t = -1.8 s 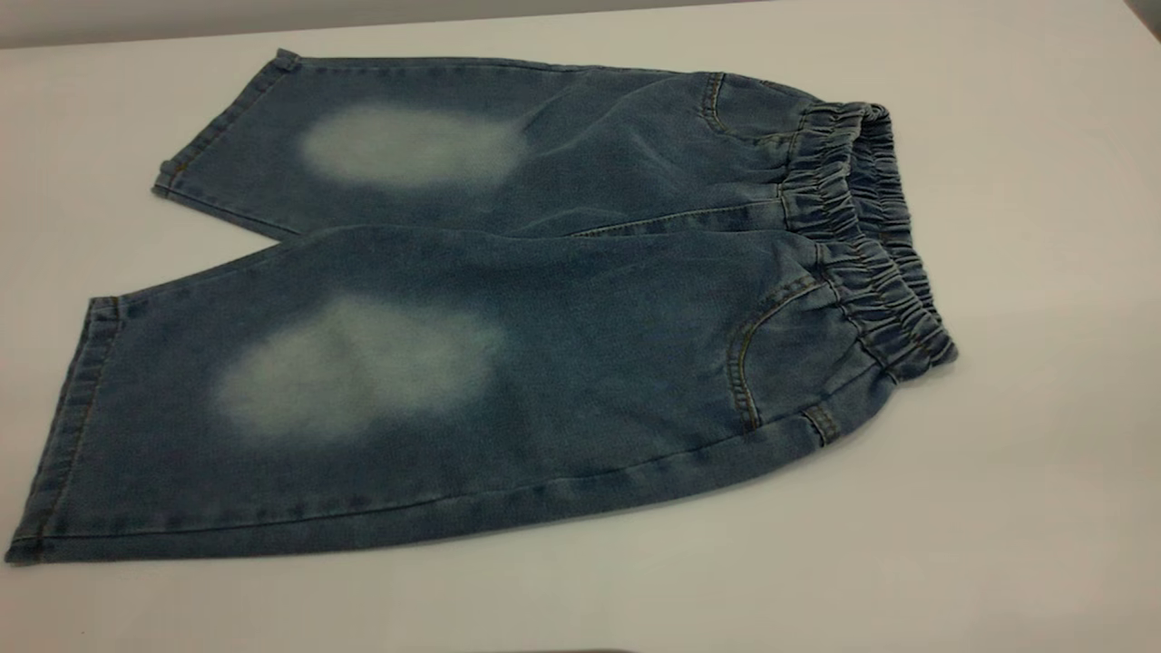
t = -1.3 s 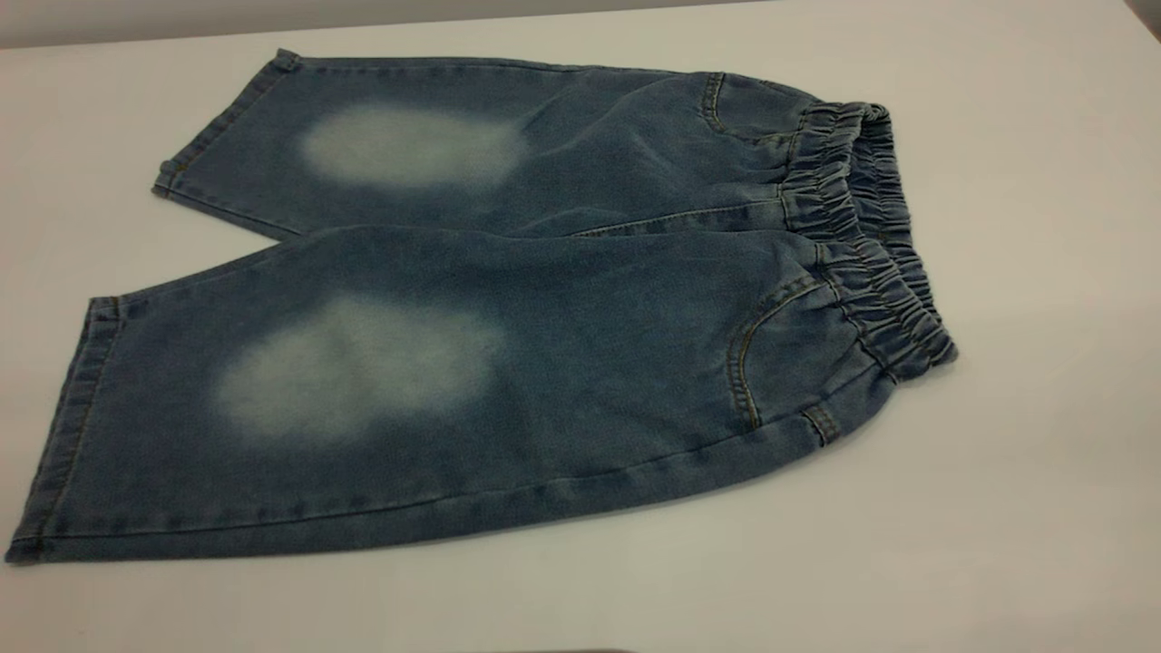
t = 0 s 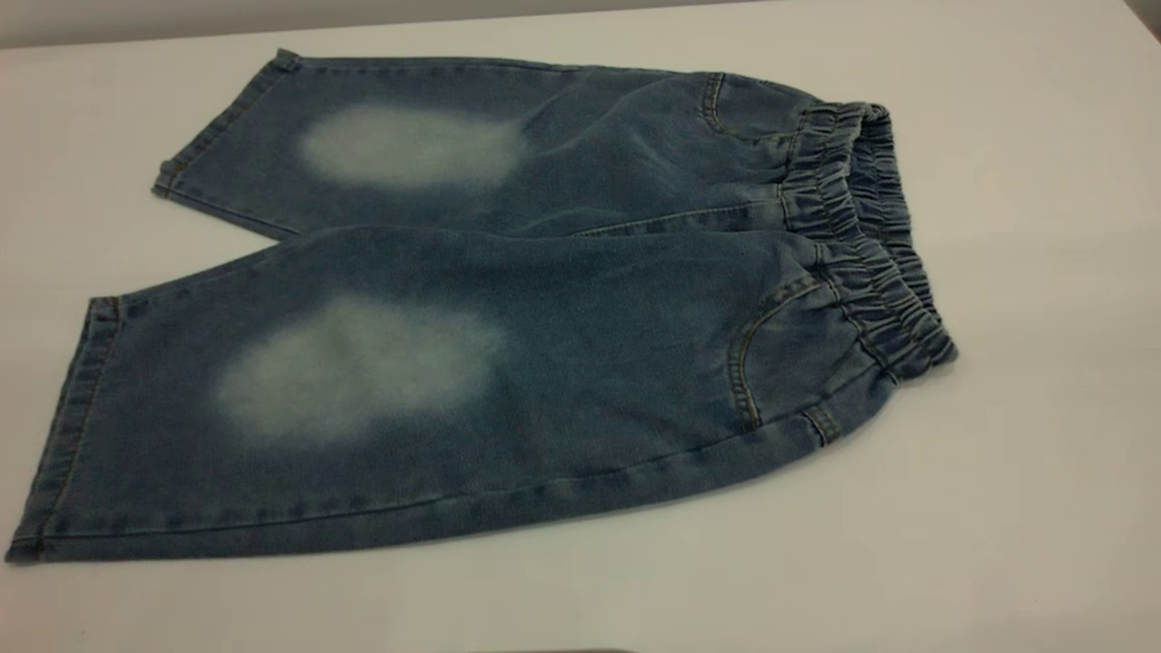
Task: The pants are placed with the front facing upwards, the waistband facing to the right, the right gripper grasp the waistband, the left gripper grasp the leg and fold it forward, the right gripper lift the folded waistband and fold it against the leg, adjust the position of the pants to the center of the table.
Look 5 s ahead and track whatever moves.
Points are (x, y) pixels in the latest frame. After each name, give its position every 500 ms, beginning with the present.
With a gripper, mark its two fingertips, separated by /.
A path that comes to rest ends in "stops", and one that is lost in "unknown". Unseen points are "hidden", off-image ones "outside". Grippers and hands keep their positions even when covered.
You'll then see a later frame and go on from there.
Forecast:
left gripper: outside outside outside outside outside outside outside outside outside (44, 493)/(51, 537) (42, 478)/(48, 510)
right gripper: outside outside outside (944, 252)/(1033, 291) (928, 289)/(1010, 331) (913, 325)/(988, 370) (841, 291)/(908, 342) (852, 299)/(872, 318) (850, 291)/(866, 309) (847, 284)/(863, 302) (860, 268)/(876, 287)

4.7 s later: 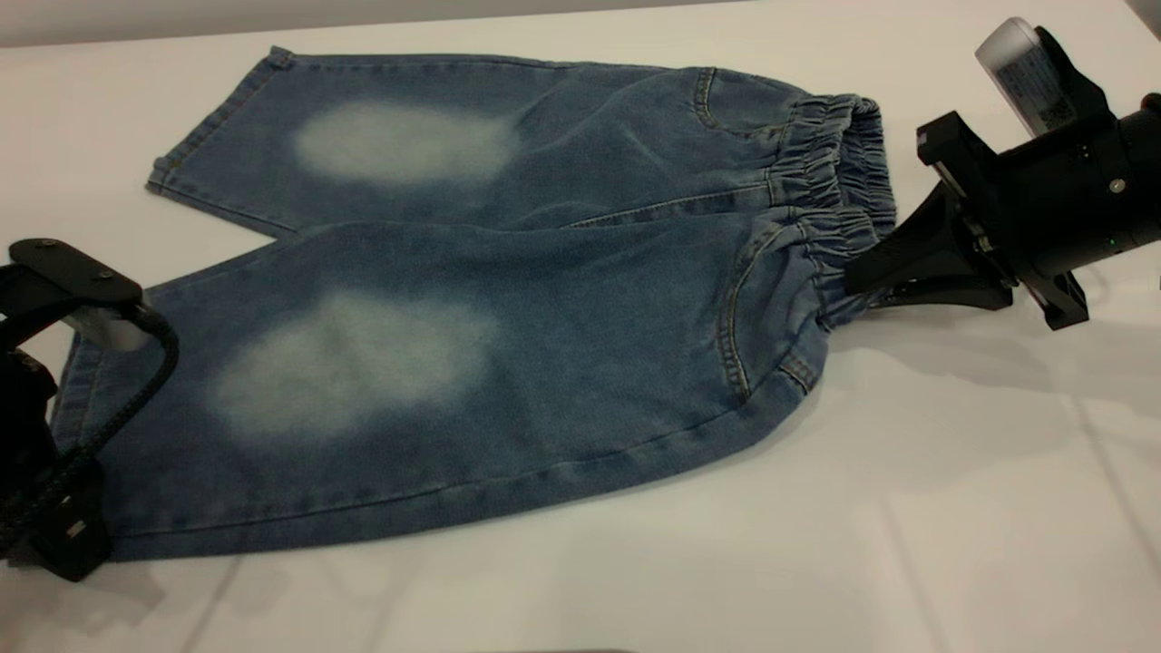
blue denim pants: (472, 299) (478, 288) (503, 283) (542, 280) (580, 255) (614, 232) (625, 230) (636, 227) (646, 225) stops
left gripper: (44, 493)/(51, 537) (41, 466)/(46, 489) outside outside outside (296, 51)/(308, 57) (288, 52)/(317, 65) (280, 53)/(326, 73) (272, 53)/(333, 78) (265, 36)/(321, 60) (264, 40)/(320, 63)
right gripper: (845, 281)/(862, 299) (872, 259)/(887, 278) (926, 231)/(940, 253) (991, 202)/(1004, 227) (962, 191)/(977, 215) (935, 176)/(954, 203) (927, 129)/(954, 182) (918, 83)/(954, 162) (916, 55)/(962, 157) (968, 239)/(1047, 323) (949, 315)/(1053, 403)

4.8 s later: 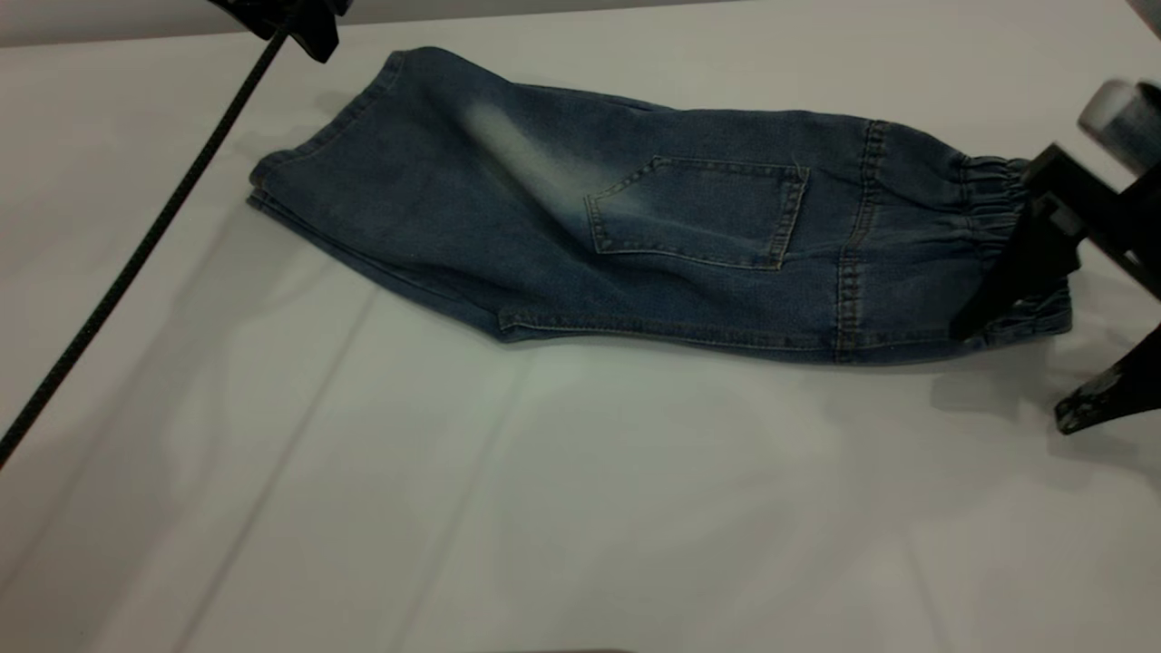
blue denim pants: (646, 225) (651, 221) (655, 209) (646, 191) (673, 160) (685, 177) (640, 168) (602, 160) (598, 167) (575, 188) (558, 196)
left gripper: (265, 36)/(321, 60) (261, 47)/(318, 70) (261, 49)/(317, 73) (352, 103)/(405, 128) (593, 232)/(629, 244) (630, 187)/(648, 197) (540, 208)/(559, 219) (448, 188)/(467, 199) (379, 25)/(394, 31) outside outside
right gripper: (952, 332)/(1059, 424) (942, 280)/(1040, 358) (947, 236)/(1023, 305) (964, 196)/(985, 214) outside outside outside outside outside (500, 23)/(519, 30) (431, 78)/(467, 88)

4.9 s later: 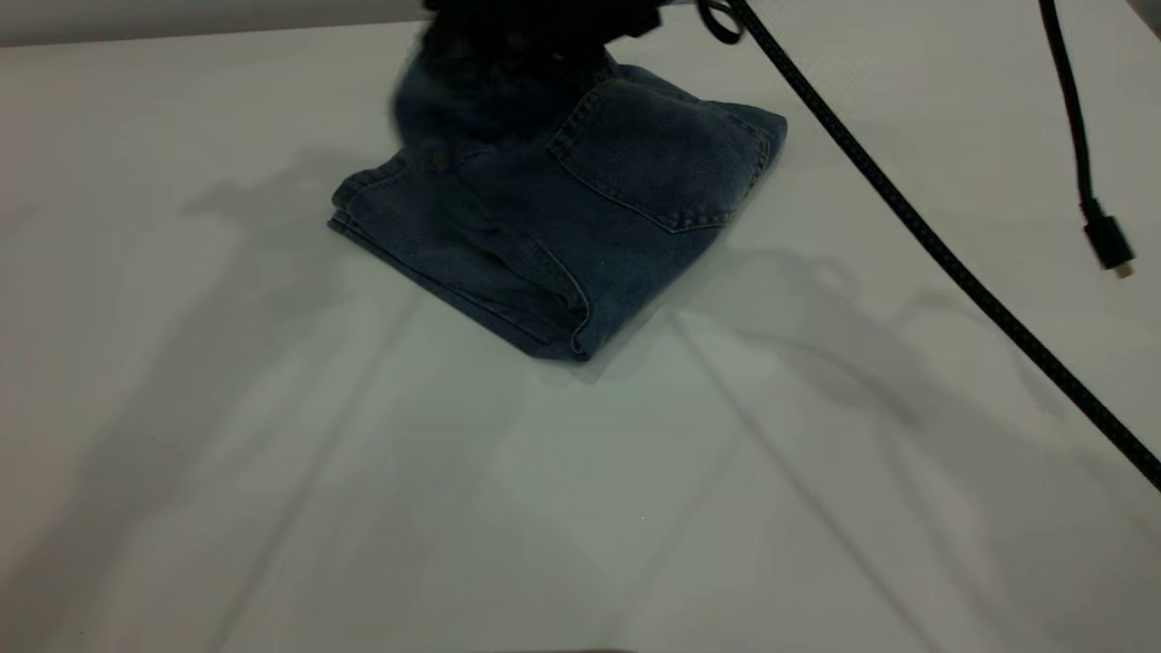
blue denim pants: (561, 198) (543, 185) (542, 185) (542, 185) (547, 204) (543, 228) (530, 248) (522, 256) (518, 257) (529, 260) (552, 258)
right gripper: (446, 80)/(468, 89) (352, 69)/(459, 84) (357, 35)/(476, 63) (434, 182)/(521, 225) (446, 235)/(539, 249) (428, 281)/(539, 272) (383, 281)/(498, 254) (389, 187)/(484, 178) (398, 181)/(471, 221) (401, 252)/(482, 282) (437, 285)/(532, 279)

